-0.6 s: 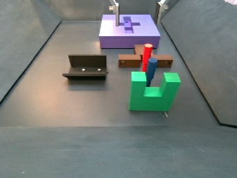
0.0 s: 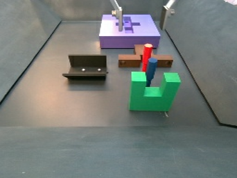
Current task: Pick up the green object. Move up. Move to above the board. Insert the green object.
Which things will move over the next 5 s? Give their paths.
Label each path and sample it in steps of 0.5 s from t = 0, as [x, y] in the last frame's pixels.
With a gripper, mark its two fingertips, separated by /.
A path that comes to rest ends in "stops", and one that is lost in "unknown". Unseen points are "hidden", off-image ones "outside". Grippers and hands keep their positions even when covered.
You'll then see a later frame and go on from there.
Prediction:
green U-shaped block: [153, 92] [153, 92] [153, 92] [153, 92] [153, 92] [150, 91] [150, 92] [150, 92] [151, 87] [158, 60] [168, 5]
gripper: [120, 29]/[159, 28] [116, 51]/[158, 50] [114, 69]/[154, 69] [112, 78]/[150, 78] [114, 86]/[149, 87] [121, 88]/[143, 88] [123, 89]/[139, 89] [124, 89]/[140, 89] [124, 88]/[140, 88] [124, 63]/[143, 63] outside

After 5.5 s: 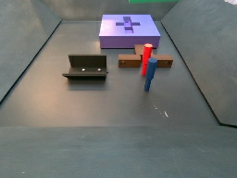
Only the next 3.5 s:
green U-shaped block: [155, 0] hidden hidden hidden hidden hidden [129, 16] [129, 20]
gripper: outside outside outside outside outside [115, 2]/[124, 2] [115, 10]/[124, 10] [115, 19]/[124, 19]

